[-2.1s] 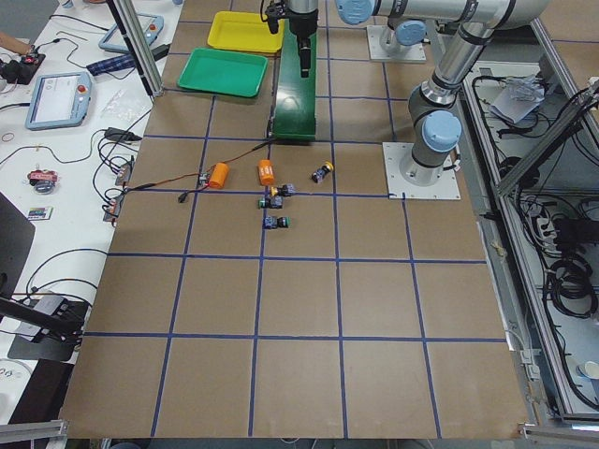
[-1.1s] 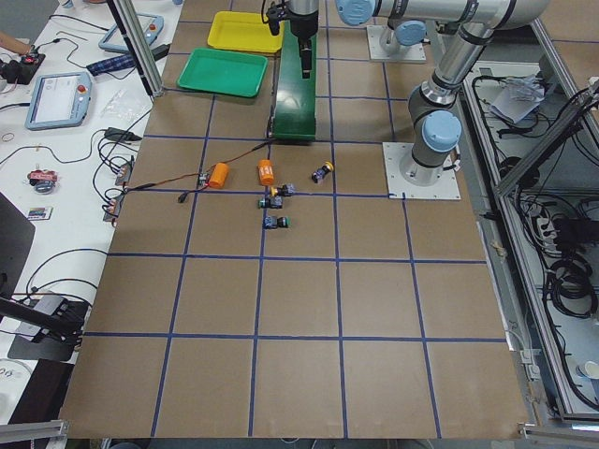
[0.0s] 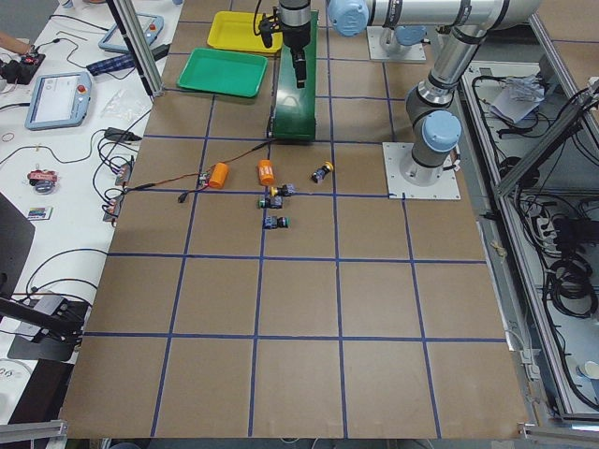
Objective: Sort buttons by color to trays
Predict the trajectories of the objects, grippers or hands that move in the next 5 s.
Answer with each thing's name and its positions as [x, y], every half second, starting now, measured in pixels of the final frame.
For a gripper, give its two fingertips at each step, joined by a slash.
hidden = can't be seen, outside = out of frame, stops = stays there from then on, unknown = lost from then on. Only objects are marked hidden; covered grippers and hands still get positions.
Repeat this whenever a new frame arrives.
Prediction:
robot's left gripper: [301, 87]/[298, 68] [287, 129]/[280, 109] [276, 160]/[270, 140] [268, 174]/[262, 155] [266, 178]/[262, 158] stops

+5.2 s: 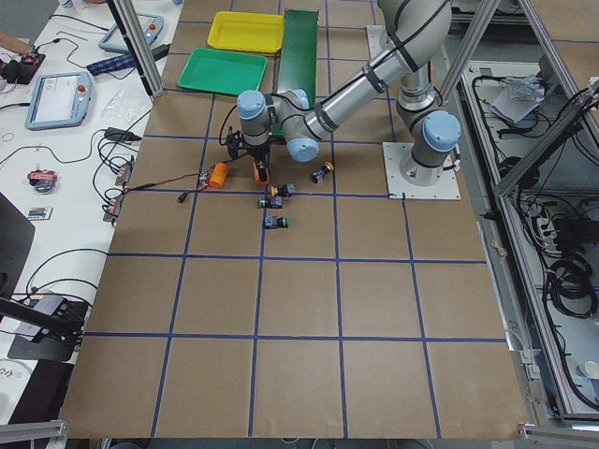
orange cylinder with white print: [261, 172] [261, 171] [261, 169] [265, 144] [275, 124] [289, 116] [290, 118] [291, 119] [291, 119] [290, 114] [290, 110]
robot's left gripper: [264, 180]/[261, 161] [264, 181]/[261, 161] [263, 180]/[260, 162] [263, 158]/[261, 139] [278, 121]/[280, 104] [290, 124]/[292, 107] [291, 128]/[293, 111] [292, 127]/[293, 110] [291, 124]/[293, 105] [287, 112]/[288, 93] [274, 126]/[274, 106]

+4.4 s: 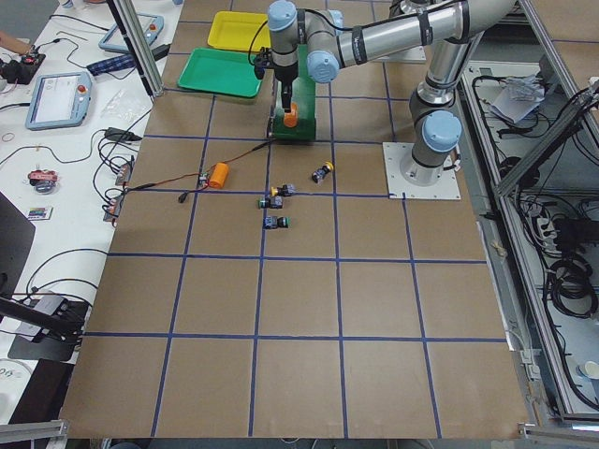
orange cylinder with white print: [290, 115] [290, 111] [291, 106] [291, 102] [291, 98] [291, 95] [291, 91] [292, 87] [292, 83] [293, 80] [293, 77]
robot's left gripper: [288, 113]/[290, 94] [277, 123]/[277, 103] [260, 135]/[259, 116] [232, 147]/[233, 127] [216, 168]/[219, 148] [215, 181]/[219, 161] [214, 179]/[218, 159] [214, 183]/[219, 163] [215, 184]/[219, 164] [217, 185]/[221, 165] [223, 185]/[226, 166]

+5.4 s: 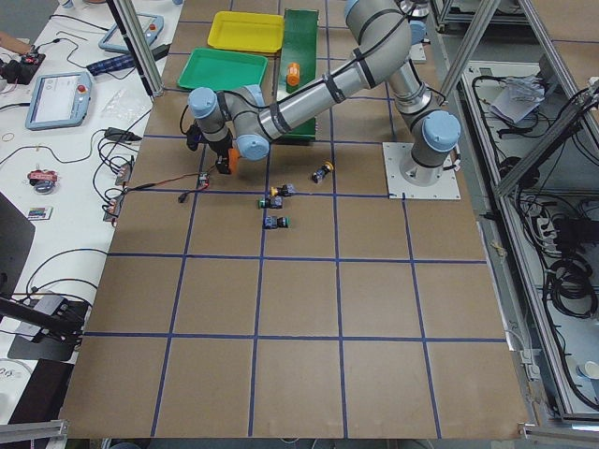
orange cylinder with white print: [293, 74] [293, 70] [294, 66] [294, 64] hidden hidden hidden hidden hidden [296, 43] [296, 40]
plain orange cylinder: [230, 161] [253, 144] [276, 128] [293, 115] [294, 117] [294, 114] [293, 112] [293, 109] hidden hidden hidden
robot's left gripper: [230, 170]/[233, 151] [257, 131]/[259, 111] [287, 119]/[288, 101] [292, 127]/[293, 109] [294, 127]/[294, 110] [294, 125]/[295, 106] [293, 109]/[294, 90] [300, 123]/[297, 104] [308, 163]/[299, 145] [317, 172]/[305, 155] [321, 176]/[309, 160]

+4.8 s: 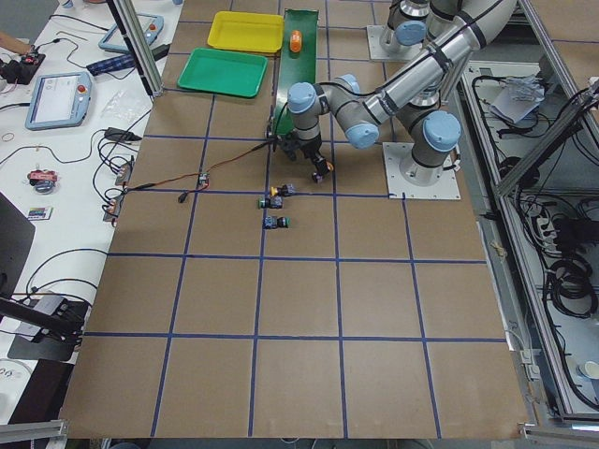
orange cylinder with white print: [296, 41] [296, 38] [296, 34] [297, 31] [297, 28] [297, 25] [297, 23] [297, 20] hidden hidden [298, 11]
plain orange cylinder: hidden hidden hidden [294, 86] [294, 83] [295, 79] [295, 76] hidden hidden [296, 65] hidden
yellow-capped push button: [322, 172] [322, 172] [321, 171] [317, 166] [302, 147] [286, 127] [286, 116] [289, 118] [290, 117] [291, 116] [291, 112]
robot's left gripper: [321, 175]/[308, 159] [319, 179]/[307, 164] [319, 181]/[308, 167] [315, 178]/[310, 172] [299, 171]/[296, 165] [278, 133]/[278, 126] [276, 118]/[277, 111] [280, 120]/[281, 113] [283, 123]/[284, 115] [280, 113]/[283, 94] [277, 126]/[280, 107]

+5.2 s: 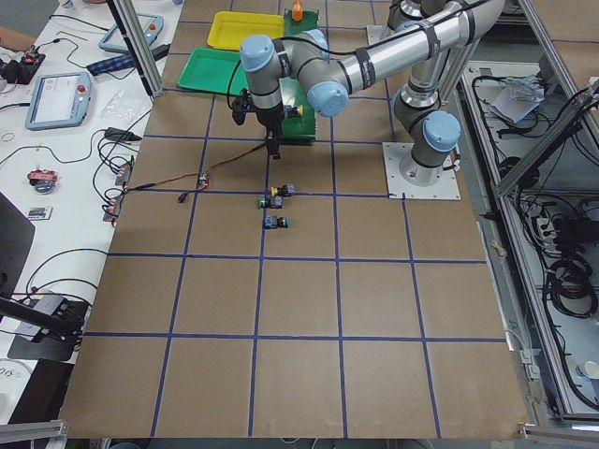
plain orange cylinder: hidden [297, 57] [297, 54] [297, 51] [297, 47] [297, 45] [298, 41] [298, 38] hidden hidden hidden
yellow-capped push button: [291, 110] hidden hidden hidden [293, 96] [294, 92] [294, 90] hidden hidden hidden hidden
green-capped push button: [276, 223] [276, 223] [276, 223] [276, 223] [275, 221] [273, 219] [270, 191] [266, 140] [282, 112] [284, 114] [286, 117]
robot's left gripper: [278, 154]/[280, 133] [272, 199]/[274, 177] [272, 213]/[272, 191] [270, 226]/[269, 203] [272, 233]/[270, 210] [272, 228]/[271, 218] [260, 208]/[261, 198] [259, 150]/[260, 141] [279, 118]/[279, 110] [287, 124]/[288, 116] [284, 126]/[285, 118]

